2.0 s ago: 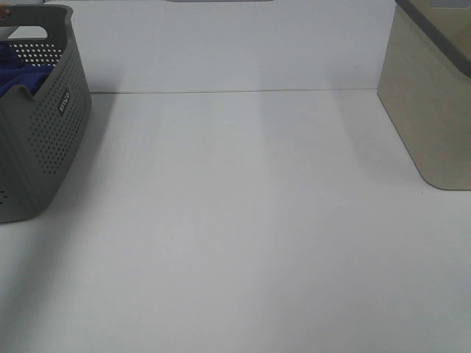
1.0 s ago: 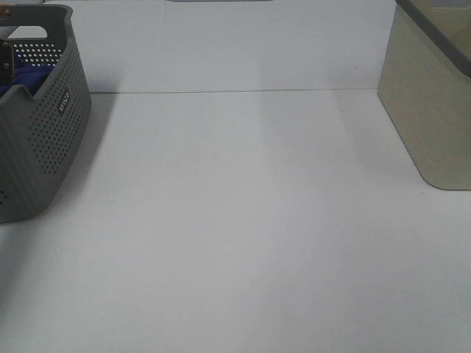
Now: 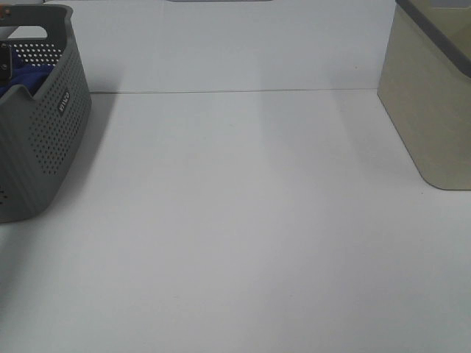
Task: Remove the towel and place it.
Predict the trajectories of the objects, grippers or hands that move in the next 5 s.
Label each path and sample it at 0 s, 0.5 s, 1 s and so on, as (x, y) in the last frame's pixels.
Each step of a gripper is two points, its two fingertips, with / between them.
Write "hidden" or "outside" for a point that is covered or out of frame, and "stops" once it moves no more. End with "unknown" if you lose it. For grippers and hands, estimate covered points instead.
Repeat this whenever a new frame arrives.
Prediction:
blue towel: (18, 74) (19, 72) (20, 68) (25, 47) (49, 49) (78, 57) (111, 54) (144, 51) (157, 56) (164, 64) (166, 66)
right gripper: outside outside outside outside outside (397, 143)/(446, 88) (330, 106)/(364, 65) (259, 66)/(277, 40) (239, 64)/(249, 47) (233, 71)/(237, 63) (232, 73)/(234, 68)

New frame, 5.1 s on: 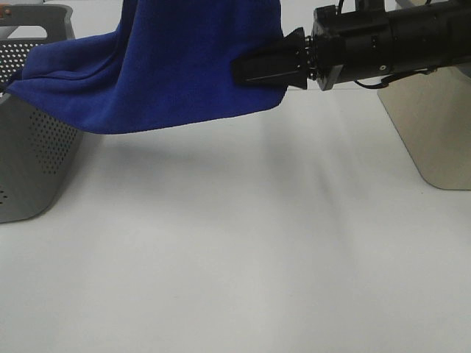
blue towel: (166, 66) (179, 52) (155, 50) (246, 67) (243, 74) (235, 74) (235, 63) (237, 52) (235, 55) (241, 47) (222, 58)
right gripper: (232, 73)/(234, 68) (277, 38)/(277, 33) outside outside outside outside outside outside outside outside outside

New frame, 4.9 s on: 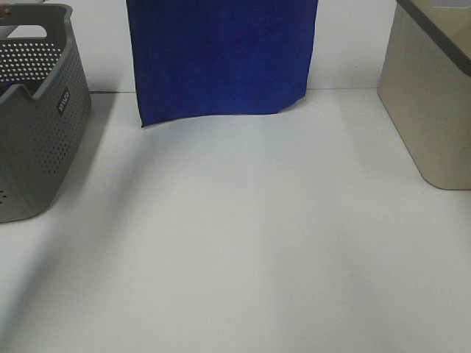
blue towel: (222, 57) (224, 62) (241, 71) (238, 83) (236, 95) (234, 122) (235, 179) (235, 235) (236, 254) stops

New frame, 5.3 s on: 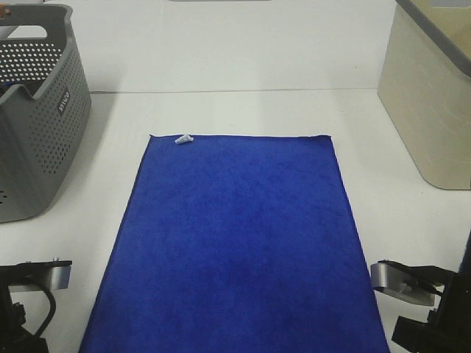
left gripper: outside outside outside (102, 148)/(141, 153) (105, 148)/(143, 152) (109, 148)/(146, 150) (113, 148)/(149, 148) (119, 152)/(155, 152) (125, 151)/(160, 151) (154, 146)/(183, 146) (169, 146)/(182, 146)
right gripper: outside outside outside (397, 143)/(352, 143) (389, 145)/(346, 145) (377, 147)/(338, 147) (366, 149)/(330, 149) (359, 151)/(325, 151) (356, 150)/(322, 150) (340, 148)/(308, 148) (330, 149)/(317, 149)

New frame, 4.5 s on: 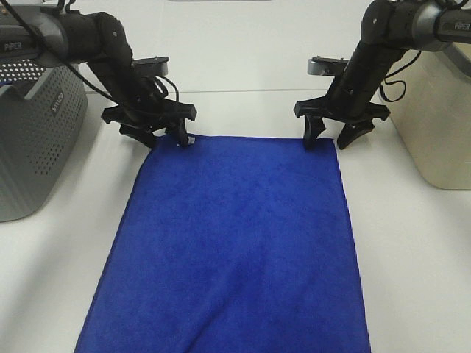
blue towel: (230, 255) (231, 256) (234, 251) (240, 239) (237, 228) (233, 224) (233, 224) (233, 226) (233, 230) (233, 234) (233, 234)
left gripper: (153, 146)/(183, 146) (168, 146)/(182, 146) (177, 135)/(181, 135) (177, 108)/(181, 108) (173, 89)/(178, 87) (171, 81)/(177, 79) (173, 84)/(179, 82) (173, 87)/(180, 84) (169, 91)/(182, 85) (166, 95)/(184, 87) (143, 75)/(168, 77)
right gripper: (341, 148)/(307, 148) (331, 149)/(316, 149) (323, 136)/(319, 136) (318, 104)/(314, 103) (312, 84)/(308, 83) (308, 85)/(304, 84) (307, 84)/(303, 82) (307, 85)/(301, 83) (307, 89)/(297, 86) (307, 92)/(293, 89) (323, 70)/(301, 69)

